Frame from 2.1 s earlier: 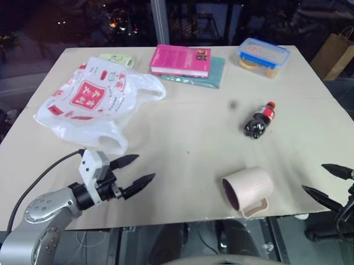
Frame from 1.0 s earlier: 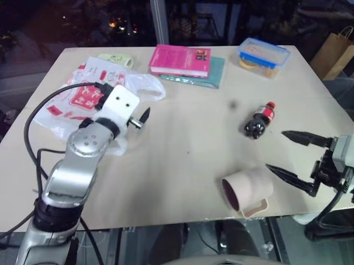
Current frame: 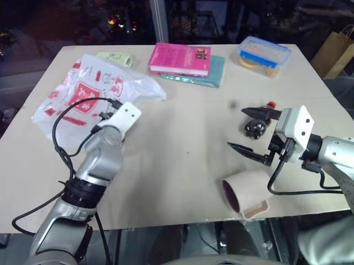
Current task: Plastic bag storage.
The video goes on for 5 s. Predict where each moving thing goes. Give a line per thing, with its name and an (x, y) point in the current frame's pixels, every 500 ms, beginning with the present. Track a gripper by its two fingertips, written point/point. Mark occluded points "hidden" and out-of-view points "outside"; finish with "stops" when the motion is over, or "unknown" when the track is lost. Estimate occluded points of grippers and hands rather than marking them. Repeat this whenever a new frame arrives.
white plastic bag with red print: (93, 102) (93, 102) (94, 103) (94, 103) (93, 104) (92, 104) (91, 104) (90, 104) (91, 104) (90, 102) (92, 95)
pink mug: (248, 190) (248, 190) (248, 187) (248, 183) (244, 166) (228, 155) (211, 144) (198, 136) (197, 136) (195, 135) (190, 135)
left gripper: (110, 115)/(120, 123) (101, 100)/(106, 102) (107, 101)/(112, 103) (112, 100)/(117, 102) (119, 99)/(124, 102) (117, 102)/(127, 108) (114, 105)/(130, 114) (113, 106)/(135, 118) (116, 98)/(143, 110) (113, 93)/(135, 102) (113, 78)/(117, 80)
right gripper: (227, 142)/(241, 110) (243, 181)/(254, 150) (250, 185)/(259, 164) (253, 185)/(259, 174) (252, 171)/(254, 167) (235, 159)/(238, 155) (219, 147)/(222, 144) (206, 138)/(208, 134) (205, 138)/(207, 134) (203, 136)/(205, 133) (199, 137)/(201, 134)

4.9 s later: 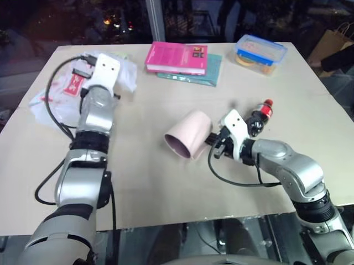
white plastic bag with red print: (84, 93) (127, 103) (141, 110) (144, 112) (144, 112) (144, 112) (144, 112) (145, 109) (146, 112) (147, 120) (147, 118)
pink mug: (189, 134) (197, 138) (204, 144) (201, 142) (195, 140) (196, 140) (197, 140) (178, 137) (169, 120) hidden hidden
left gripper: (103, 74)/(108, 76) (150, 96)/(154, 98) (159, 109)/(162, 111) (148, 121)/(150, 124) (161, 123)/(164, 125) (160, 120)/(166, 131) (161, 122)/(165, 125) (150, 91)/(153, 93) (169, 94)/(171, 97) (169, 99)/(171, 102) (161, 94)/(163, 96)
right gripper: (197, 136)/(200, 133) (205, 140)/(207, 137) (212, 146)/(215, 143) (209, 145)/(211, 141) (204, 142)/(206, 139) (205, 142)/(207, 139) (206, 142)/(209, 139) (188, 138)/(190, 135) (177, 119)/(179, 115) (152, 109)/(155, 105) (173, 109)/(185, 96)

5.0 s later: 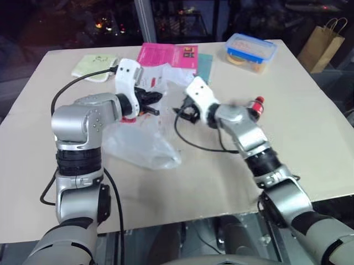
white plastic bag with red print: (147, 118) (154, 114) (155, 115) (155, 115) (155, 115) (151, 115) (146, 115) (143, 116) (145, 118) (145, 117) (139, 116)
small cola bottle: (251, 116) (251, 116) (251, 116) (248, 118) (244, 120) (221, 117) (194, 115) (164, 111) (151, 112) (148, 114) (145, 115)
left gripper: (161, 94)/(163, 96) (166, 92)/(168, 94) (171, 94)/(173, 96) (170, 92)/(171, 95) (168, 91)/(169, 93) (169, 90)/(170, 92) (169, 88)/(171, 90) (170, 90)/(171, 93) (165, 91)/(167, 93) (155, 106)/(158, 111) (136, 146)/(142, 156)
right gripper: (173, 109)/(185, 96) (235, 97)/(259, 95) (242, 108)/(261, 113) (241, 115)/(256, 112) (239, 121)/(251, 112) (215, 119)/(226, 108) (188, 119)/(197, 106) (159, 114)/(169, 101) (157, 114)/(169, 96) (179, 106)/(190, 89) (196, 90)/(199, 87)

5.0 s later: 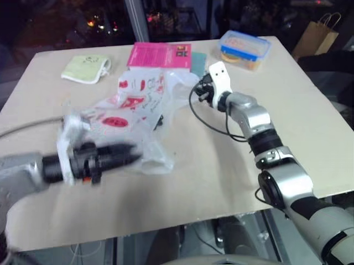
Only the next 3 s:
white plastic bag with red print: (139, 116) (141, 115) (141, 113) (149, 66) (168, 54) (184, 89) (200, 125)
left gripper: (136, 146)/(142, 156) (165, 147)/(178, 159) (185, 136)/(188, 138) (101, 21)/(105, 23) (87, 24)/(93, 26) (103, 85)/(116, 91) (120, 146)/(138, 156)
right gripper: (196, 90)/(199, 87) (203, 90)/(205, 87) (206, 90)/(209, 87) (223, 27)/(227, 25) (242, 27)/(248, 24) (252, 95)/(263, 84) (262, 163)/(278, 143)

